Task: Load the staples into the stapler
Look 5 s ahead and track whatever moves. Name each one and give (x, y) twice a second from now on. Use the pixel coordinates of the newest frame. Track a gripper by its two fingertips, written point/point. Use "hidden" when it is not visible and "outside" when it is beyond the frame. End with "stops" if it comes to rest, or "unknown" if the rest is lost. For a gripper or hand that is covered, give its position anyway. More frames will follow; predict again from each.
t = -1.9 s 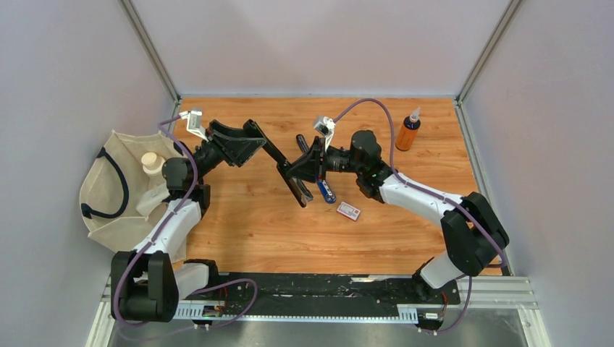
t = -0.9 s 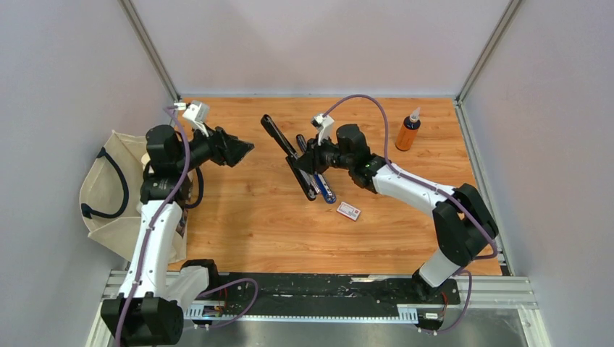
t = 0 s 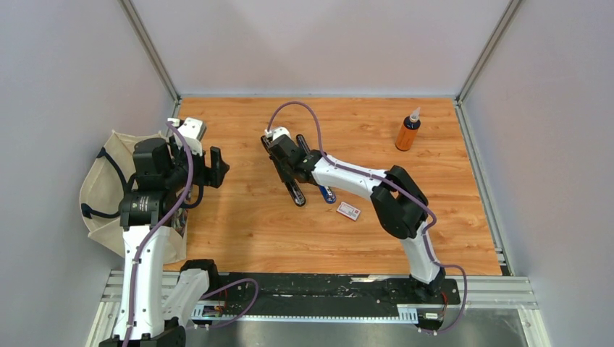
robot's left gripper: (204, 158)/(228, 165) (205, 160)/(229, 167) (205, 161)/(229, 168) (205, 161)/(229, 168) (205, 161)/(230, 169) (205, 161)/(230, 169) (204, 162)/(229, 171) (224, 147)/(245, 158) (257, 146)/(270, 154) stops
robot's right gripper: (283, 172)/(288, 170) (278, 177)/(282, 174) (278, 180)/(283, 178) (278, 180)/(282, 178) (280, 176)/(285, 174) (276, 177)/(287, 171) (294, 155)/(319, 137) (351, 191)/(370, 166) (347, 212)/(357, 189) (347, 216)/(355, 198) (349, 221)/(356, 205)

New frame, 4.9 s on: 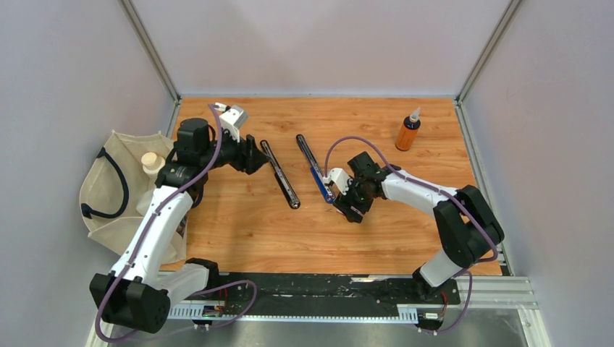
white and red staple box: (348, 211) (348, 211) (347, 210) (347, 209) (347, 204) (348, 194) (346, 196) (340, 197) stops
robot's left gripper: (257, 148)/(271, 157) (258, 150)/(272, 159) (260, 152)/(273, 160) (263, 158)/(276, 164) (270, 162)/(282, 167) (301, 174)/(310, 179) (323, 184)/(328, 186) (331, 189)/(335, 192) (334, 193)/(338, 197) stops
robot's right gripper: (349, 220)/(356, 205) (349, 221)/(355, 208) (350, 219)/(355, 209) (351, 220)/(355, 210) (349, 213)/(353, 203) (350, 201)/(354, 190) (351, 204)/(355, 193) (346, 209)/(349, 197) stops

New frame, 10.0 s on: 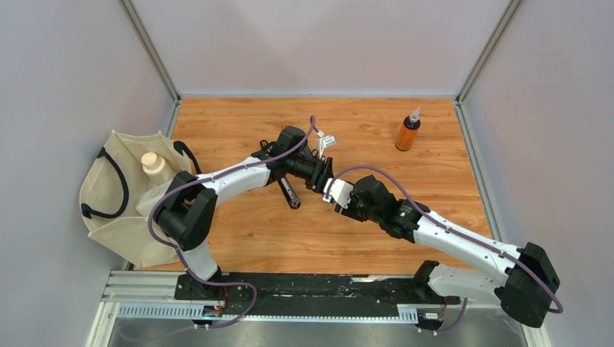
white and red staple box: (333, 198) (332, 199) (331, 199) (329, 199) (328, 199) (329, 198) (333, 198) (355, 193) (365, 190) (369, 189) (370, 190)
robot's left gripper: (338, 196)/(344, 198) (339, 195)/(345, 198) (339, 197)/(345, 199) (340, 199)/(347, 201) (341, 199)/(346, 200) (345, 200)/(347, 200) (348, 203)/(348, 203) (354, 197)/(354, 197) (364, 191)/(364, 191) stops
robot's right gripper: (347, 206)/(351, 196) (347, 205)/(352, 195) (345, 206)/(349, 195) (343, 206)/(348, 195) (343, 204)/(348, 193) (340, 201)/(346, 189) (337, 202)/(345, 185) (361, 198)/(377, 172) (376, 211)/(391, 187) (378, 211)/(392, 188) (380, 206)/(392, 186)

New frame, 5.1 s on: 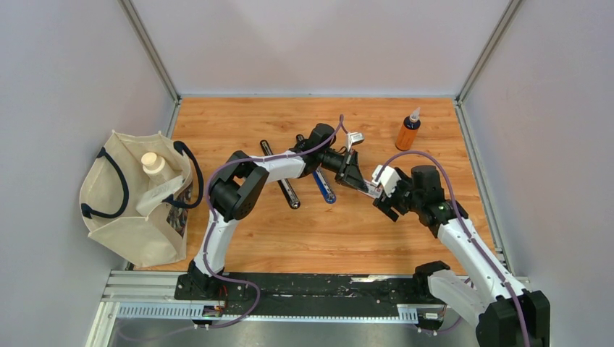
white and red staple box: (370, 190) (371, 190) (373, 190) (374, 190) (375, 189) (373, 186) (372, 178) (368, 176) (359, 173) stops
inner tray of staples: hidden hidden (378, 193) (381, 194) (386, 196) (390, 198) (393, 202) (392, 203) (392, 205) (386, 210) (369, 219)
robot's left gripper: (369, 191)/(369, 191) (370, 192)/(370, 192) (371, 191)/(371, 191) (371, 191)/(371, 191) (370, 190)/(370, 190) (368, 188)/(368, 188) (370, 177)/(370, 177) (363, 176)/(371, 171) (357, 157)/(370, 156) (332, 145)/(346, 146) (232, 141)/(247, 141)
robot's right gripper: (380, 206)/(392, 187) (380, 203)/(388, 189) (382, 201)/(388, 191) (386, 202)/(391, 193) (389, 204)/(394, 195) (396, 207)/(402, 198) (400, 213)/(406, 204) (399, 216)/(404, 207) (398, 216)/(403, 207) (392, 221)/(396, 212) (377, 227)/(378, 216)

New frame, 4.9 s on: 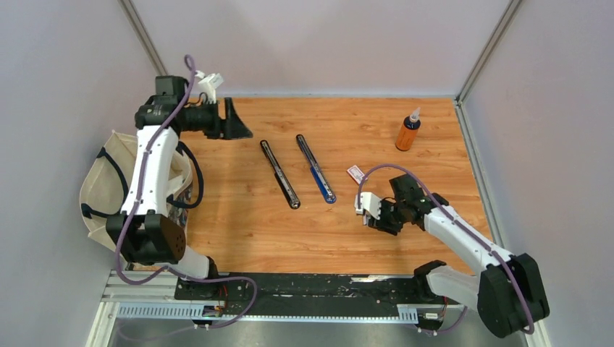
inner tray of staples: (370, 220) (358, 216) (352, 214) stops
robot's left gripper: (240, 133)/(254, 134) (223, 173)/(237, 172) stops
robot's right gripper: (378, 229)/(380, 218) (365, 222)/(365, 211) (361, 221)/(360, 209) (363, 219)/(363, 199) (367, 213)/(370, 193) (353, 205)/(361, 192) (351, 213)/(359, 203) (351, 215)/(358, 207) stops

